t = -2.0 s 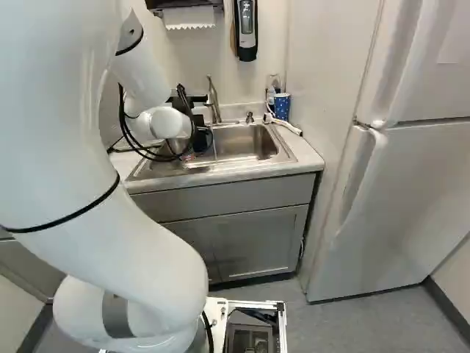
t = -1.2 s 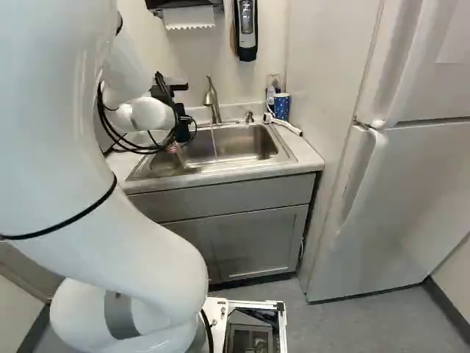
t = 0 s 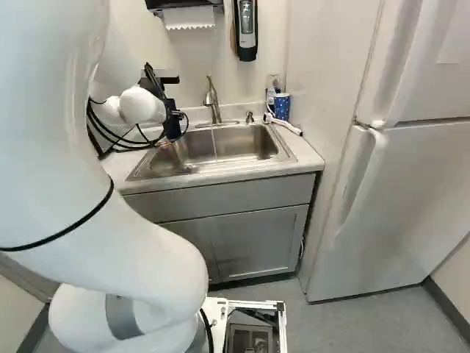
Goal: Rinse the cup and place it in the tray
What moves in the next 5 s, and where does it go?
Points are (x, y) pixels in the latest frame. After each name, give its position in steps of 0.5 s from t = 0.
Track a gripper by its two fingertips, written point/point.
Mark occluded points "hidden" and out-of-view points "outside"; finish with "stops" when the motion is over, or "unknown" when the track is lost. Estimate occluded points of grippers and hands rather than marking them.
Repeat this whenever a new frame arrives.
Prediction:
black gripper with orange tips: (159, 114)/(178, 113) (159, 112)/(178, 115) (161, 110)/(178, 118) (163, 107)/(176, 119) (165, 105)/(174, 121) (168, 105)/(172, 122) (170, 104)/(170, 122) (172, 105)/(168, 122) stops

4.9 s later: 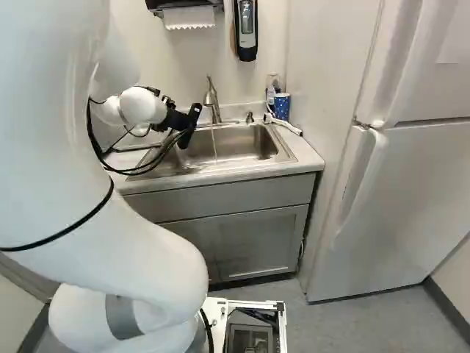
dark blue cup: (170, 113) (170, 113) (169, 113) (169, 115) (168, 116) (168, 117) (168, 118) (168, 119) (168, 119) (167, 118) (160, 117)
black gripper with orange tips: (175, 106)/(165, 121) (174, 105)/(167, 122) (171, 104)/(169, 122) (169, 105)/(171, 122) (166, 105)/(174, 121) (164, 107)/(176, 120) (162, 109)/(177, 118) (160, 111)/(178, 116) (158, 112)/(178, 114) (157, 112)/(176, 111) (150, 113)/(169, 111)

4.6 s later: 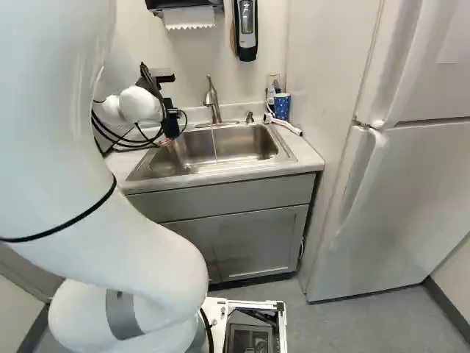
dark blue cup: (167, 118) (159, 117) (150, 117) (145, 119) (145, 122) stops
black gripper with orange tips: (156, 113)/(176, 111) (148, 113)/(168, 111) (140, 113)/(159, 111) (135, 115)/(154, 114) (135, 119)/(155, 117) (133, 117)/(156, 115) (129, 112)/(158, 110) (124, 106)/(160, 104) (124, 101)/(161, 99) (126, 94)/(163, 92) (133, 85)/(169, 83)

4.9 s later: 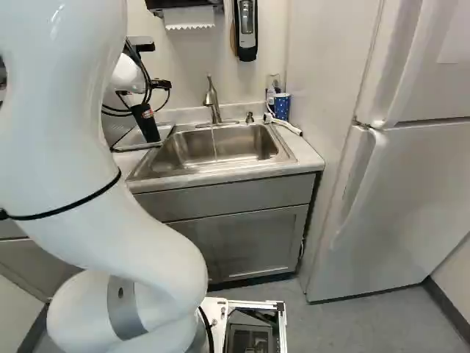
black gripper with orange tips: (131, 87)/(167, 85) (141, 79)/(177, 77) (151, 71)/(187, 70) (162, 64)/(197, 63) (170, 62)/(204, 61) (174, 64)/(208, 63) (176, 68)/(208, 67) (176, 70)/(209, 69) stops

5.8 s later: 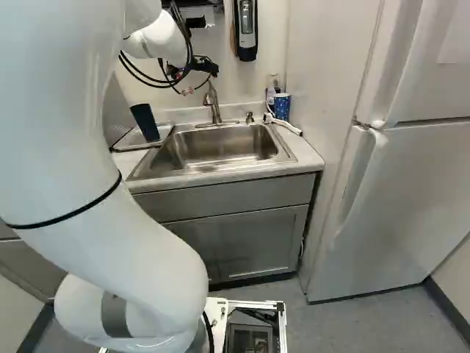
dark blue cup: (145, 123) (145, 123) (145, 123) (145, 123) (145, 123) (145, 123) (148, 121) (150, 120) (156, 118) (169, 114) (183, 110)
metal faucet handle: (210, 85) (210, 85) (210, 85) (210, 85) (210, 85) (210, 85) (211, 84) (212, 84) (215, 83) (226, 81) (237, 80)
black gripper with orange tips: (177, 74)/(215, 72) (180, 86)/(217, 83) (182, 105)/(218, 102) (182, 120)/(218, 118) (181, 131)/(218, 127) stops

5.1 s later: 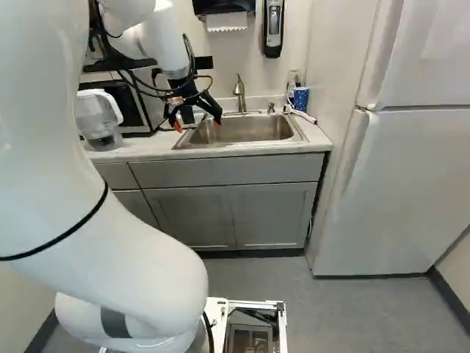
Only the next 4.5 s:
dark blue cup: (186, 110) (192, 107) (195, 105) stops
black gripper with orange tips: (181, 132)/(217, 129) (181, 132)/(217, 129) (181, 132)/(217, 129) (181, 133)/(217, 129) (182, 134)/(218, 130) (183, 135)/(219, 132) (185, 138)/(220, 135) (188, 142)/(222, 140) (190, 147)/(224, 145) (192, 151)/(228, 150)

